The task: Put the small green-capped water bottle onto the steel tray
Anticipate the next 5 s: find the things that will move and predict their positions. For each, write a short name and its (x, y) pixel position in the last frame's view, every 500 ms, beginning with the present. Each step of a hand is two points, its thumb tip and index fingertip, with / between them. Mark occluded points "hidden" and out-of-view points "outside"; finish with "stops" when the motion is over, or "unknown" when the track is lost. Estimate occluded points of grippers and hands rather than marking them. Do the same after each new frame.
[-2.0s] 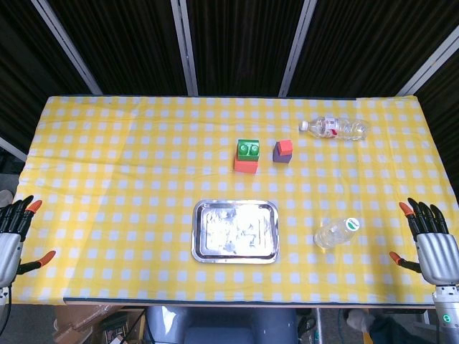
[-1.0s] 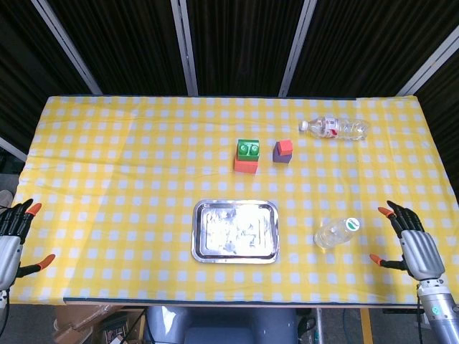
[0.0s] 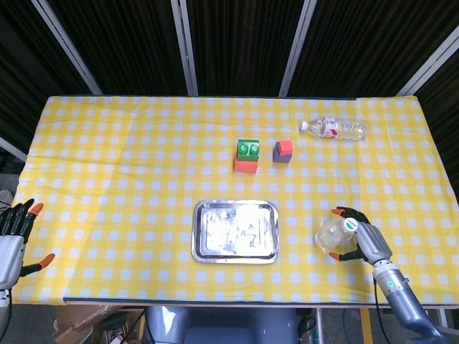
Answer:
small green-capped water bottle: (334, 234) (332, 233) (331, 230) (319, 228) (291, 228) (276, 224) (276, 206) (287, 219) (285, 230) (301, 195) (302, 214)
right robot hand: (330, 253)/(332, 211) (320, 248)/(323, 214) (314, 241)/(319, 221) (301, 240)/(305, 220) (275, 241)/(278, 219) (261, 237)/(264, 214) (260, 221)/(264, 193) (271, 236)/(276, 207) (269, 246)/(271, 224) (280, 212)/(284, 187) (284, 229)/(287, 206)

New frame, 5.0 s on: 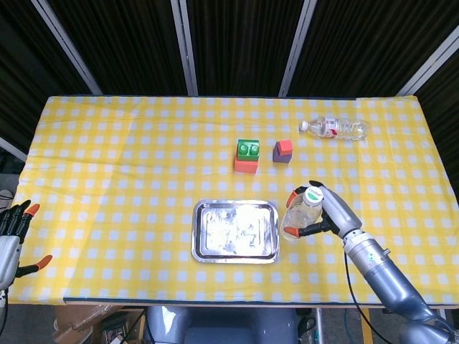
small green-capped water bottle: (302, 214) (275, 233) (250, 237) (293, 219) (286, 231) (247, 244) (243, 231) (250, 230) (254, 234) (253, 239) (251, 241)
right robot hand: (284, 229)/(287, 206) (260, 247)/(262, 225) (234, 252)/(236, 229) (275, 233)/(279, 212) (270, 245)/(272, 223) (232, 258)/(233, 235) (228, 245)/(231, 224) (236, 242)/(239, 222) (241, 244)/(244, 225) (241, 252)/(244, 221) (257, 258)/(260, 210)

